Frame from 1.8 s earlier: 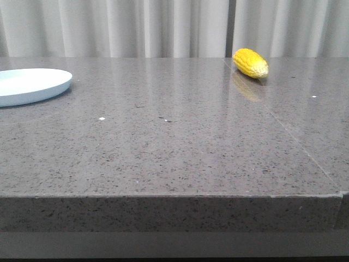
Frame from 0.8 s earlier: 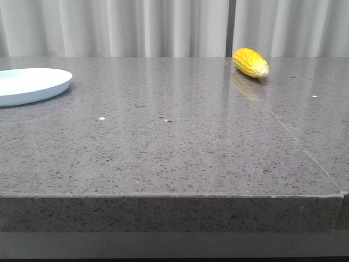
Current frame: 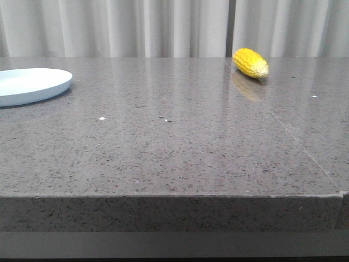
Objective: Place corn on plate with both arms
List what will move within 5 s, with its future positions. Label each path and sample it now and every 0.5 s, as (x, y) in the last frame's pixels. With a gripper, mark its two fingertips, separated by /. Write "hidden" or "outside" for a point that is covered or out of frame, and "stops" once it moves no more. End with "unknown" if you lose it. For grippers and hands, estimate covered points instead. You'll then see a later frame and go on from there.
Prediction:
light blue plate: (13, 87) (13, 87) (13, 87) (13, 87) (13, 87) (13, 87) (13, 87) (14, 87) (35, 89) (84, 93) (133, 98)

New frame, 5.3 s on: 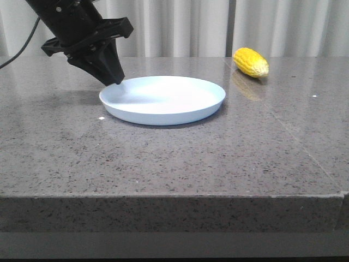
yellow corn cob: (251, 63) (251, 63) (251, 63) (251, 63) (251, 63) (251, 63) (251, 63) (251, 63) (252, 30) (217, 6) (177, 52)
right gripper: outside outside outside outside outside (294, 17)/(341, 15) (256, 34)/(294, 31) (245, 64)/(270, 60) (245, 35)/(267, 29) (209, 10)/(230, 4) (168, 60)/(192, 51)

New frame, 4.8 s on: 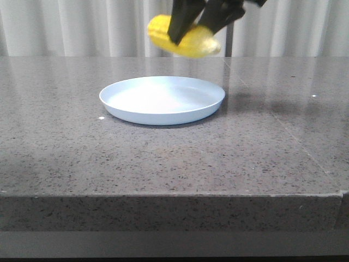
yellow corn cob: (183, 37) (168, 72) (164, 83) stops
right gripper: (174, 44)/(197, 35) (160, 81)/(185, 73) (162, 49)/(203, 46) outside outside outside outside outside outside outside outside

